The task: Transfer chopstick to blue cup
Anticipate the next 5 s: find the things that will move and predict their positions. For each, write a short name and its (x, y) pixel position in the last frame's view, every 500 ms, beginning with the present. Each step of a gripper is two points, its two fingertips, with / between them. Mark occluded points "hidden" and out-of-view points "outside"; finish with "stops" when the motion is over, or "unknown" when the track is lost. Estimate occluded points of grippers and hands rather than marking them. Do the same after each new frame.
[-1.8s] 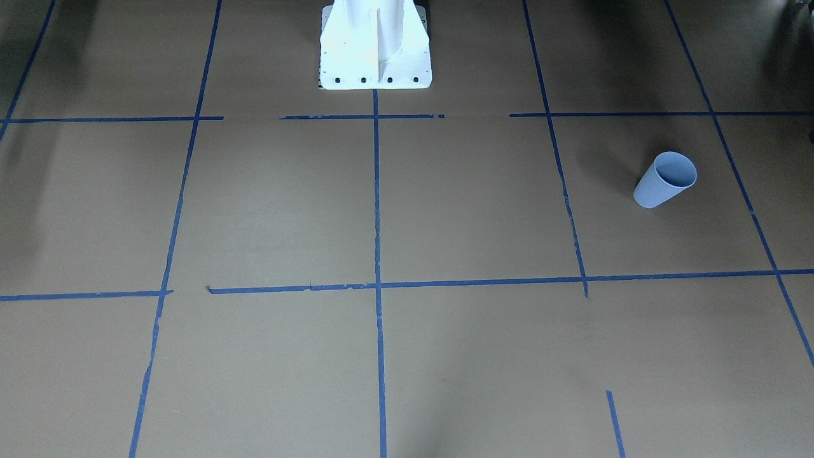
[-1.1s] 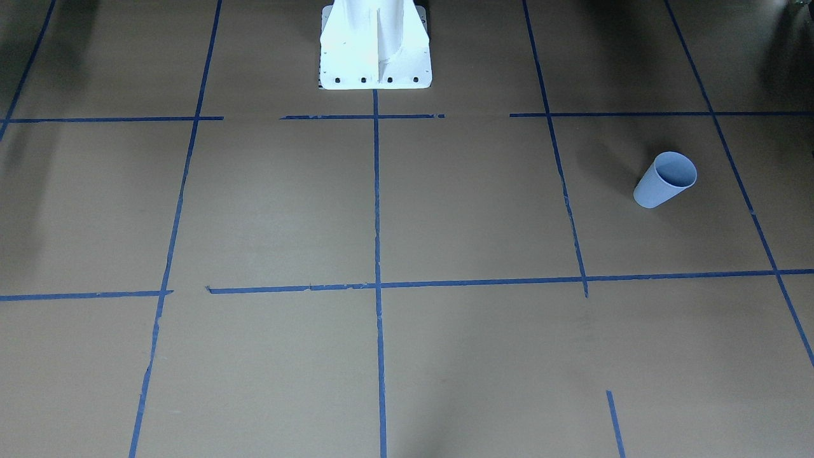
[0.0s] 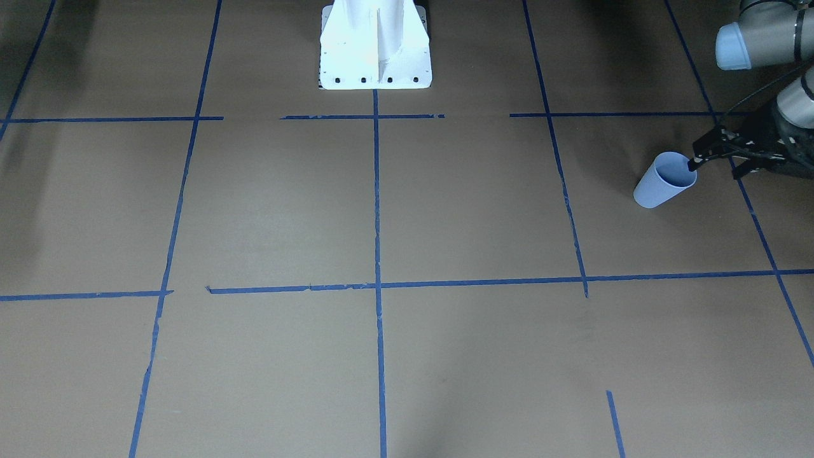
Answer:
blue cup: (665, 179) (665, 179) (665, 178) (664, 177) (578, 181) (488, 186) (399, 190) (381, 190) (370, 188) stops
right gripper: (691, 167)/(735, 176) (676, 166)/(719, 173) (675, 169)/(701, 175) (675, 173)/(682, 177) (588, 176)/(594, 180) (497, 180)/(503, 183) (406, 183)/(412, 187) (387, 184)/(392, 188) (373, 186)/(379, 190) (455, 168)/(476, 171) (511, 156)/(542, 158)

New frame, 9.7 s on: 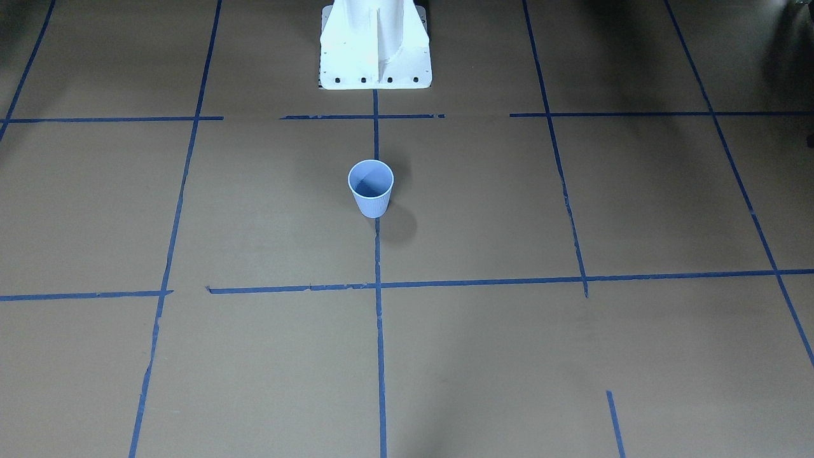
pink chopstick: hidden hidden hidden hidden (242, 163) (284, 162) (330, 163) (344, 169) (352, 177) (353, 187) (354, 191)
left gripper: outside outside outside outside (229, 168)/(234, 167) (273, 166)/(278, 165) (321, 167)/(326, 165) (337, 172)/(342, 171) (339, 175)/(354, 176) (327, 176)/(363, 180) (264, 191)/(313, 194)

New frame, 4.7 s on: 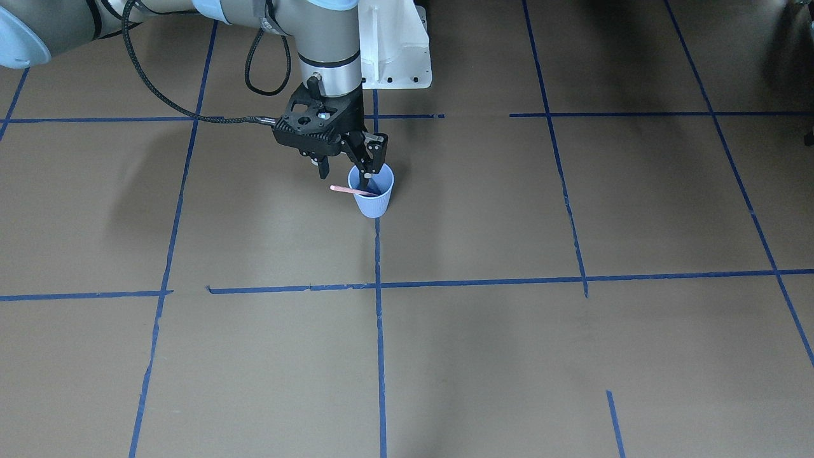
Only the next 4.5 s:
left gripper: (323, 177)/(366, 182) (225, 201)/(278, 202) (127, 225)/(189, 222) outside outside outside outside outside outside outside

